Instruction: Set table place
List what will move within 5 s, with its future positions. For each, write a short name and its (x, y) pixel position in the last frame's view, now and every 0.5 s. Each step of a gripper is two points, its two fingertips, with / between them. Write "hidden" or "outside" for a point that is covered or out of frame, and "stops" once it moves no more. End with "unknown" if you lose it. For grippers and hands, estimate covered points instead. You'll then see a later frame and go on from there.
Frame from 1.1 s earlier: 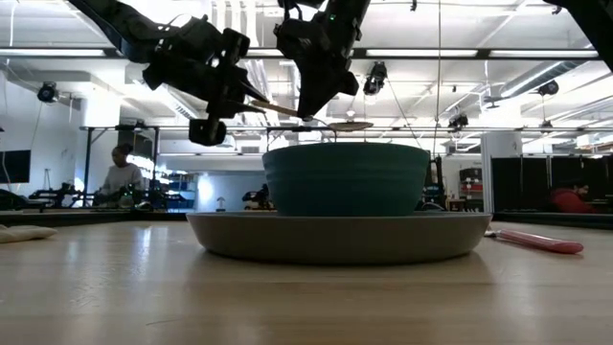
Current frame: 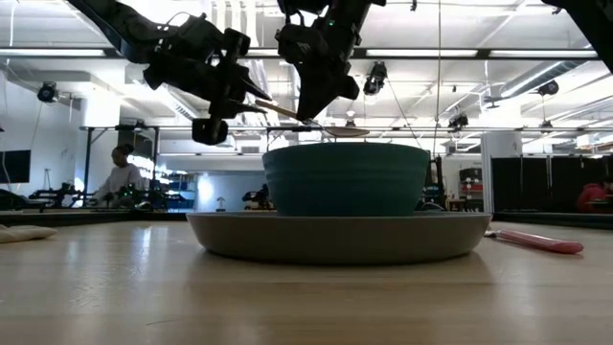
spoon with wooden handle: (312, 120) (312, 120) (308, 131) (302, 129) (285, 154) (303, 170) stops
robot's left gripper: (263, 108)/(266, 100) (262, 111)/(264, 103) (262, 112)/(262, 111) (256, 103)/(257, 101) (240, 119)/(241, 118) (243, 118)/(251, 98) (235, 31)/(233, 6) outside outside outside (131, 32)/(108, 8)
robot's right gripper: (303, 120)/(304, 121) (303, 121)/(305, 121) (301, 118)/(306, 122) (317, 88)/(324, 93) (325, 90)/(332, 95) (326, 92)/(334, 97) (318, 66)/(325, 72) outside outside outside (467, 38)/(461, 48)

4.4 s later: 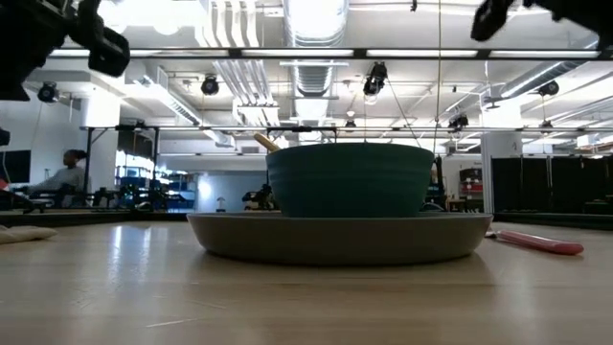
robot's left gripper: outside (129, 28)/(105, 5) (135, 42)/(113, 19) stops
robot's right gripper: outside (467, 30)/(462, 40) (466, 109)/(463, 116) (484, 88)/(480, 96) (486, 67)/(481, 76) stops

